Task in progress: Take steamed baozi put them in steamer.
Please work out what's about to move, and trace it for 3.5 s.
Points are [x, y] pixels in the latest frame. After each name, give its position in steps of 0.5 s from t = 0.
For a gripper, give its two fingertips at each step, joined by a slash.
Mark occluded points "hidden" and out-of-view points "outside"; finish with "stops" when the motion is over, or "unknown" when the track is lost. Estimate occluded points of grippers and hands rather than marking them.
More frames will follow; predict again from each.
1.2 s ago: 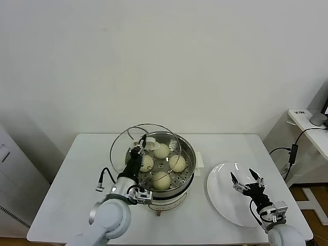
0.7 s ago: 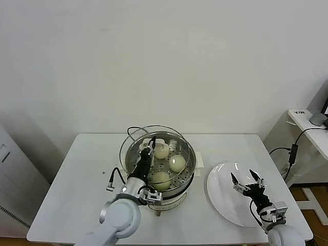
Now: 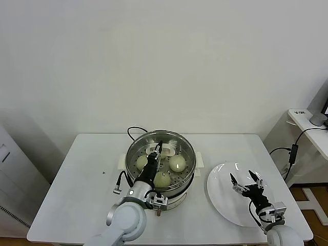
robot's left gripper: [160, 142]/[160, 143] [160, 143]/[160, 144] [157, 145]/[158, 147] [157, 143]/[163, 155] [120, 121]/[143, 134] [81, 142]/[103, 145] [76, 153]/[97, 154] [74, 160]/[95, 159]
robot's right gripper: [251, 172]/[233, 174] [252, 173]/[234, 175] [252, 173]/[235, 175] [252, 173]/[235, 175] [256, 169]/[238, 170] [256, 168]/[238, 168] [258, 171]/[240, 172] [258, 172]/[239, 172]

